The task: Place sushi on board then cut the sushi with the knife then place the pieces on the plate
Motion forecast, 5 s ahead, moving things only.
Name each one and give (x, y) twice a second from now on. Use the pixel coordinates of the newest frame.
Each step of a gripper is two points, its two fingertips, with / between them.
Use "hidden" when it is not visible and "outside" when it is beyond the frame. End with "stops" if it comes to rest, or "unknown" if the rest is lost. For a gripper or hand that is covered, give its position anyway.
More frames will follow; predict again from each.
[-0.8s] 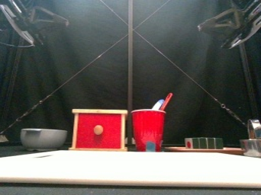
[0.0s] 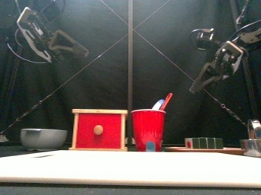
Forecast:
green toy sushi roll: (204, 143) (204, 143) (204, 143) (204, 143) (204, 143) (197, 126) (192, 101) (187, 83) (181, 84) (182, 95) (193, 101)
left gripper: (88, 52)/(86, 56) (89, 58)/(87, 62) (89, 61)/(86, 66) (87, 64)/(84, 68) (86, 66)/(83, 71) (85, 67)/(83, 71) (85, 66)/(83, 71) (85, 66)/(83, 70) (85, 66)/(83, 70) (85, 66)/(83, 71) (84, 68)/(82, 72)
right gripper: (190, 90)/(193, 93) (200, 107)/(198, 107) (206, 125)/(198, 123) (208, 141)/(197, 137) (208, 147)/(201, 145) (200, 128)/(195, 126) (194, 101)/(191, 101) (186, 80)/(185, 83) (179, 79)/(180, 84) (179, 88)/(181, 92) (194, 96)/(191, 99)

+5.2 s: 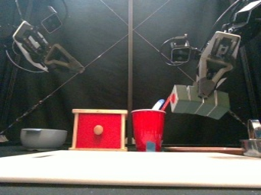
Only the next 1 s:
green toy sushi roll: (200, 101) (194, 110) (188, 118)
right gripper: (203, 97)/(197, 100) (192, 107)/(193, 108) (182, 117)/(190, 117)

